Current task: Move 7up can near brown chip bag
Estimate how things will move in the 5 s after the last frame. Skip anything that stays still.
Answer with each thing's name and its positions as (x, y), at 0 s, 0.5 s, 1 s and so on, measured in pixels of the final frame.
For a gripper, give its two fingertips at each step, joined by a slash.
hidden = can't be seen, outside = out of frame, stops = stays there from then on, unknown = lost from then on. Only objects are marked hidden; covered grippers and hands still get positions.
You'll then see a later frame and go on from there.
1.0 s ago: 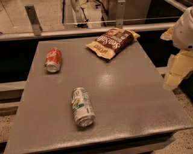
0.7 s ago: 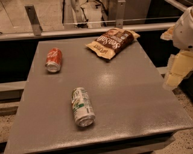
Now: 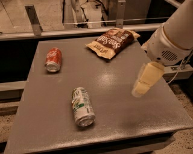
white and green 7up can: (83, 107) (83, 107) (83, 107) (83, 107) (83, 107) (84, 107) (91, 100) (100, 90) (109, 76) (116, 63) (119, 55)
robot gripper with yellow fingers: (136, 94)/(142, 47) (110, 100)/(126, 58) (89, 102)/(109, 65) (76, 106)/(98, 72) (68, 108)/(91, 77) (71, 108)/(90, 91) (77, 100)/(94, 88) (86, 88)/(100, 78) (93, 74)/(106, 63) (100, 60)/(110, 50) (104, 52)/(112, 41)

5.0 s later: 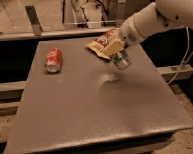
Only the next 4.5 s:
white and green 7up can: (119, 55) (118, 57) (122, 53) (127, 47) (127, 45) (127, 44) (126, 44) (125, 45) (126, 47) (127, 47)
robot gripper with yellow fingers: (104, 52)/(112, 41) (104, 53)/(111, 42) (109, 49)/(115, 37) (118, 44)/(123, 31) (119, 42)/(125, 30) (120, 40)/(125, 29) (119, 41)/(126, 29) (119, 43)/(129, 28) (119, 51)/(138, 23) (126, 54)/(143, 25)

